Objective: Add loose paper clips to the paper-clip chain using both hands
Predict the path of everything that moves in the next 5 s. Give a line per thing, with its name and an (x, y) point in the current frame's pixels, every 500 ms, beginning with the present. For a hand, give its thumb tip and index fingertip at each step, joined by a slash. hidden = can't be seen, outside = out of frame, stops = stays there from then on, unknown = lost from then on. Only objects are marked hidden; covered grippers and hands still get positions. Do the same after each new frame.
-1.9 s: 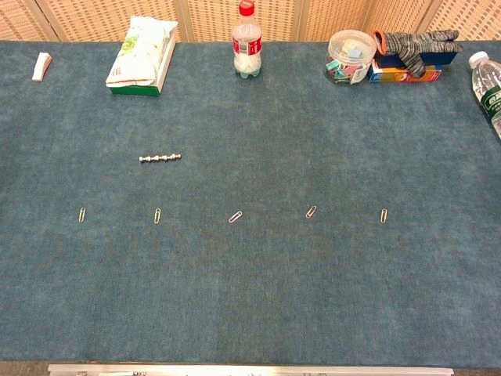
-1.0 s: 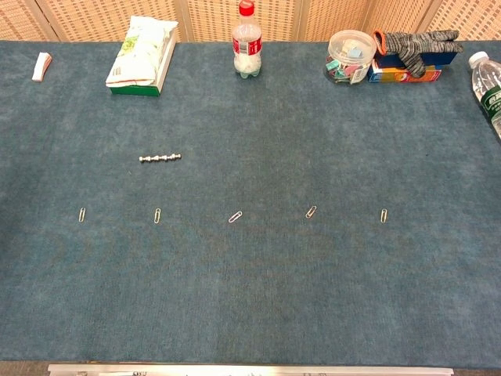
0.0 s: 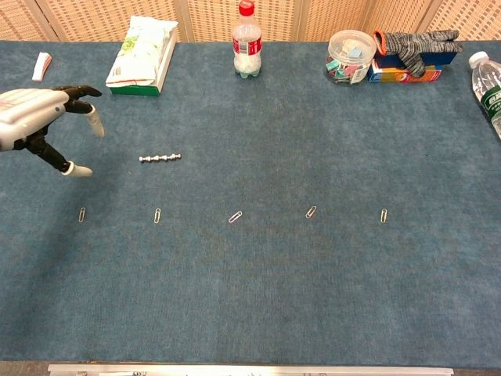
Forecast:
left robot hand: (91, 172)/(102, 136) (120, 164)/(130, 128) (140, 162)/(147, 130) (151, 164)/(154, 138) (160, 162)/(160, 142) (168, 160)/(167, 147) (173, 159)/(170, 148) (174, 159)/(170, 150) (171, 162)/(167, 152) (170, 161)/(164, 152) (166, 158)/(158, 151)

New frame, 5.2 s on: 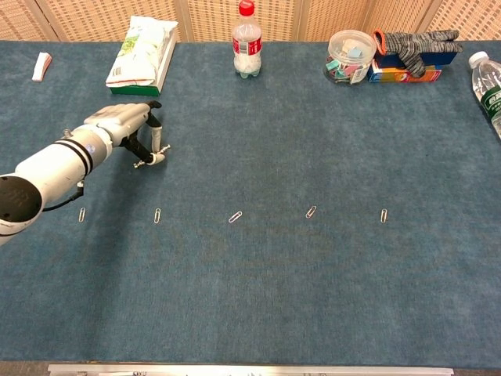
silver beaded magnetic rod: (152, 156) (148, 153) (137, 144) (111, 136) (92, 161) (77, 184) (75, 202) (80, 210) (91, 203) (120, 186) (156, 167)
metal paper clip: (82, 215) (82, 215) (82, 215) (82, 215) (82, 215) (82, 215) (82, 215) (82, 215) (92, 208) (120, 192) (154, 174)
left robot hand: (164, 157)/(156, 150) (156, 153)/(148, 146) (141, 144)/(133, 140) (115, 137)/(107, 133) (95, 164)/(85, 158) (81, 186)/(71, 181) (79, 204)/(69, 199) (83, 212)/(75, 208) (96, 204)/(87, 200) (125, 187)/(115, 183) (162, 168)/(152, 164)

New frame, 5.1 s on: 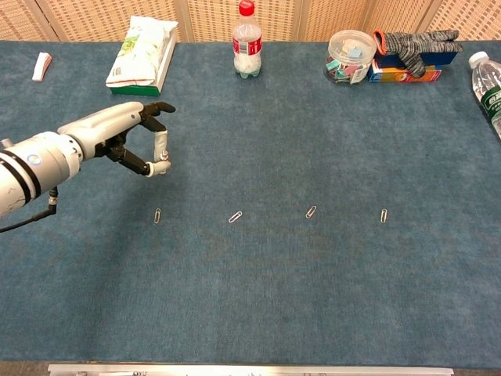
silver beaded magnetic rod: (164, 163) (203, 157) (230, 151) (251, 145) (271, 146) (283, 152) stops
metal paper clip: (161, 170) hidden hidden (243, 153) (259, 157) (270, 165) stops
left robot hand: (169, 164)/(160, 160) (209, 158)/(200, 154) (237, 152)/(228, 148) (258, 146)/(249, 142) (268, 145)/(270, 123) (245, 146)/(263, 94) (157, 138)/(176, 81) (81, 131)/(100, 69) outside outside outside

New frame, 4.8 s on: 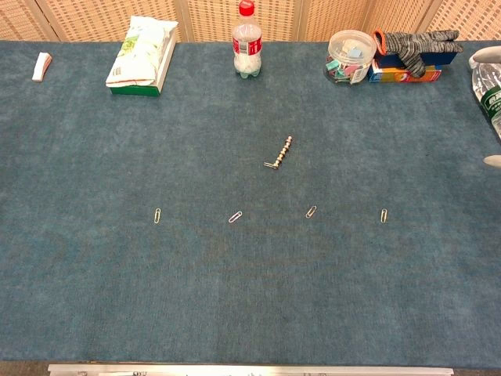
right robot hand: (485, 160)/(474, 59) (449, 144)/(416, 65) (388, 121)/(353, 82) (346, 126)/(315, 105) (319, 136)/(299, 124) (306, 136)/(287, 125) (300, 140)/(282, 128) (301, 145)/(283, 130) (301, 146)/(287, 134) (296, 145)/(285, 136) (295, 147)/(284, 138)

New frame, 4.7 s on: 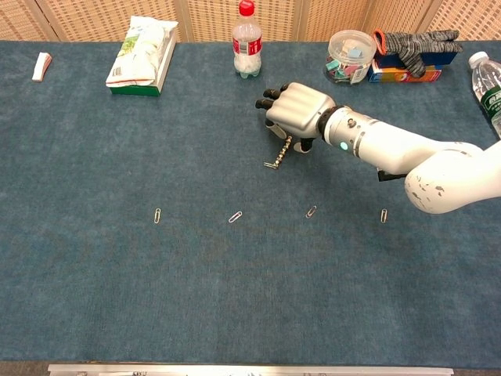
silver beaded magnetic rod: (283, 152) (283, 152) (283, 152) (283, 152) (281, 152) (284, 149) (289, 146) (294, 143) (309, 148) (321, 173) (326, 188)
metal paper clip: (270, 165) (270, 165) (270, 165) (270, 165) (269, 166) (272, 166) (279, 163) (287, 159) (301, 166) (312, 191) (318, 205)
right robot hand: (295, 146)/(285, 138) (294, 147)/(284, 138) (293, 147)/(283, 139) (292, 147)/(282, 140) (288, 145)/(282, 140) (291, 141)/(286, 136) (294, 137)/(289, 132) (297, 133)/(292, 128) (312, 142)/(307, 137) (325, 167)/(319, 162) (330, 182)/(324, 178)

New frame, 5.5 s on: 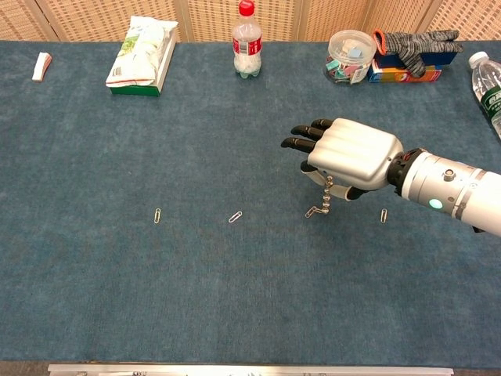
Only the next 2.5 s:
silver beaded magnetic rod: (327, 195) (327, 188) (337, 177) (358, 157) (383, 144) (398, 150)
metal paper clip: (319, 211) (319, 204) (326, 193) (344, 175) (374, 159) (406, 158)
pinkish paper clip: (311, 211) (310, 208) (321, 198) (339, 179) (371, 162) (406, 160)
right robot hand: (330, 190)/(325, 185) (331, 183)/(326, 178) (341, 171)/(335, 166) (363, 153)/(358, 146) (401, 131)/(387, 103) (441, 118)/(408, 51)

